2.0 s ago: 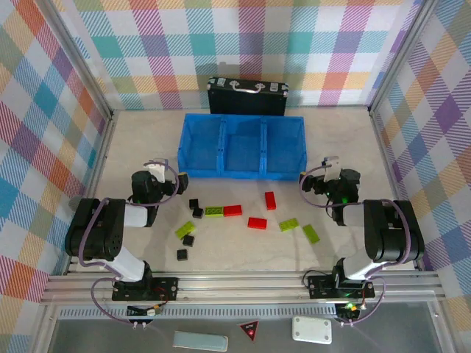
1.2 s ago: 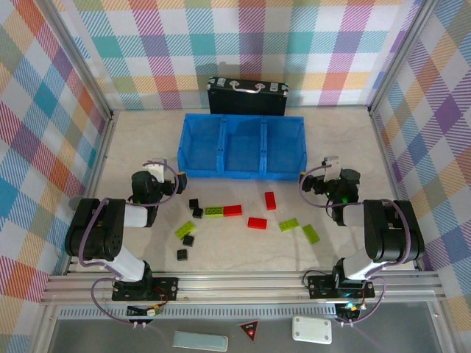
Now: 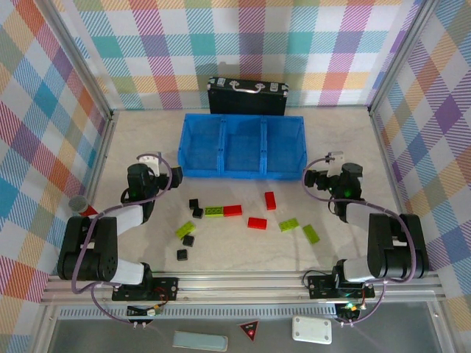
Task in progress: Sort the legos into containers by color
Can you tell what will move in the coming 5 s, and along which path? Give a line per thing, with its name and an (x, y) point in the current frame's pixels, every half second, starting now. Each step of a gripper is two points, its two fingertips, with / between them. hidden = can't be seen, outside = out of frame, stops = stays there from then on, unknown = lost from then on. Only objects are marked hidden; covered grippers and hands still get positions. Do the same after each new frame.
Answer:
red lego brick: (270, 201) (270, 201) (270, 201) (270, 201) (270, 201) (270, 201) (270, 201) (270, 201) (271, 200) (274, 184) (277, 163)
robot's left gripper: (152, 167)/(176, 167) (146, 171)/(170, 165) (142, 172)/(168, 166) (144, 177)/(170, 174) (137, 173)/(164, 170) stops
robot's right gripper: (307, 169)/(330, 167) (291, 178)/(314, 172) (287, 191)/(309, 190) (284, 197)/(302, 198) (272, 197)/(287, 197) (265, 199)/(277, 198) (265, 202)/(276, 201) (266, 203)/(275, 202) (267, 203)/(275, 202) (270, 191)/(278, 190) (281, 162)/(289, 163)

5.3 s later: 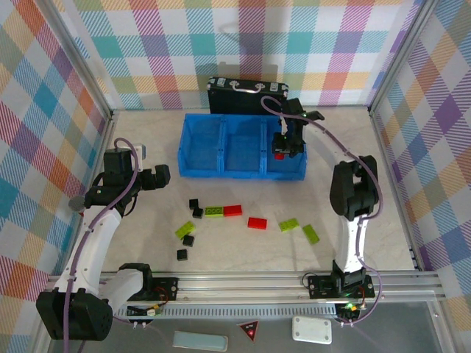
red lego brick: (279, 151) (276, 146) (273, 143) stops
robot's left gripper: (136, 174)/(164, 171) (136, 174)/(164, 171) (136, 174)/(164, 172) (137, 174)/(164, 172) (139, 175)/(165, 173) (143, 176)/(168, 174) (153, 180)/(175, 179) (176, 194)/(198, 193) (181, 202)/(198, 200) (186, 204)/(198, 202) (189, 206)/(199, 204)
robot's right gripper: (276, 152)/(283, 152) (271, 147)/(278, 148) (269, 143)/(277, 144) (269, 142)/(278, 144) (273, 140)/(283, 141) (275, 155)/(285, 156) (279, 168)/(288, 169) (282, 179)/(292, 181) (283, 187)/(293, 188) stops

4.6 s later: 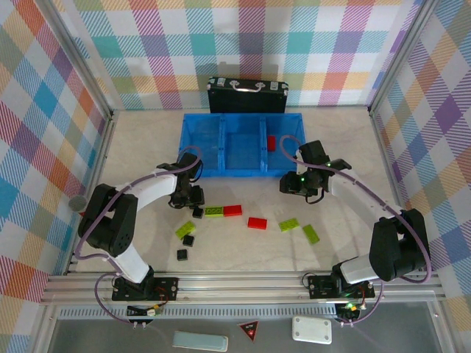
black lego brick: (194, 204) (194, 201) (195, 199) (197, 181) (200, 162) (200, 162) (202, 164) stops
robot's left gripper: (186, 204)/(199, 203) (190, 205)/(198, 204) (191, 204)/(198, 203) (194, 182)/(202, 181) (196, 158)/(203, 158) (196, 162)/(203, 163) (197, 166)/(206, 166) (197, 166)/(207, 166) (196, 159)/(206, 159) (187, 159)/(198, 158) (166, 175)/(178, 174)
robot's right gripper: (282, 189)/(293, 190) (283, 190)/(293, 192) (282, 191)/(293, 192) (284, 193)/(295, 194) (287, 195)/(298, 196) (288, 197)/(299, 198) (288, 197)/(299, 198) (288, 196)/(299, 197) (289, 196)/(300, 197) (288, 199)/(299, 200) (287, 205)/(298, 205)

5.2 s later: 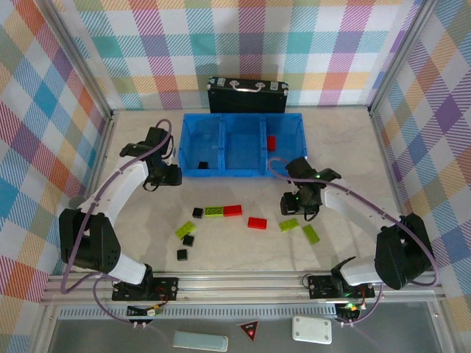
green lego brick: (288, 224) (288, 224) (288, 224) (288, 224) (288, 224) (288, 224) (288, 224) (288, 224) (277, 209) (263, 188) (253, 176)
robot's left gripper: (164, 181)/(176, 181) (162, 184)/(173, 184) (161, 185)/(172, 185) stops
robot's right gripper: (286, 211)/(298, 210) (282, 218)/(298, 216) (281, 226)/(298, 222) (280, 227)/(297, 222) (280, 227)/(297, 222) (280, 227)/(298, 222) (280, 227)/(298, 222) (279, 228)/(296, 223) (278, 224)/(294, 220) (256, 193)/(272, 189) (236, 168)/(251, 166)

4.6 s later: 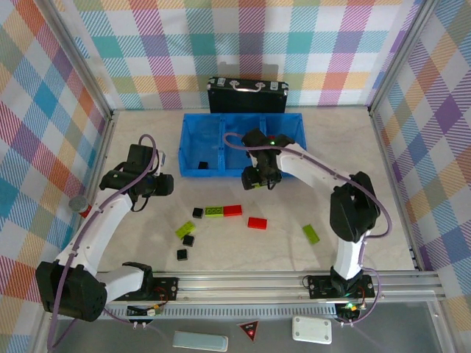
green lego brick: (259, 182) (251, 174) (243, 165) (242, 166) (243, 166) (243, 166) (243, 166) hidden (243, 166) stops
robot's right gripper: (250, 186)/(266, 182) (234, 164)/(250, 162) (234, 164)/(250, 164) (235, 168)/(252, 168) (235, 168)/(252, 168) (238, 166)/(257, 165) (248, 190)/(268, 189) (249, 219)/(268, 219) (249, 224)/(271, 225) stops

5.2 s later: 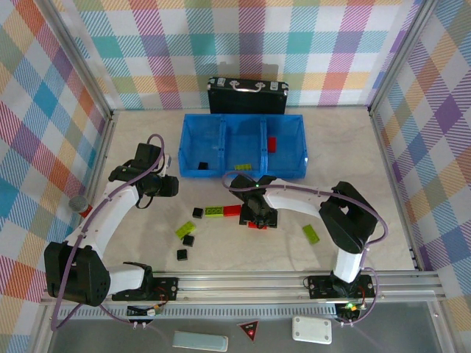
red lego brick: (257, 223) (257, 223) (260, 223) (274, 205) (278, 182) (282, 158) (280, 161) (278, 163) (277, 165) stops
robot's left gripper: (160, 187)/(173, 187) (160, 187)/(173, 188) (160, 187)/(173, 188) (161, 187)/(173, 188) (160, 187)/(173, 187) (160, 187)/(173, 187) (160, 187)/(172, 187) (160, 187)/(172, 187) (160, 187)/(172, 187) (161, 188)/(174, 188) (173, 190)/(187, 191)
robot's right gripper: (248, 222)/(267, 224) (249, 223)/(267, 225) (252, 223)/(269, 223) (267, 205)/(284, 205) (275, 172)/(291, 173) (276, 159)/(290, 160) (272, 162)/(285, 165) (271, 163)/(285, 166) (271, 160)/(286, 164) (274, 159)/(291, 163) (280, 176)/(296, 181)

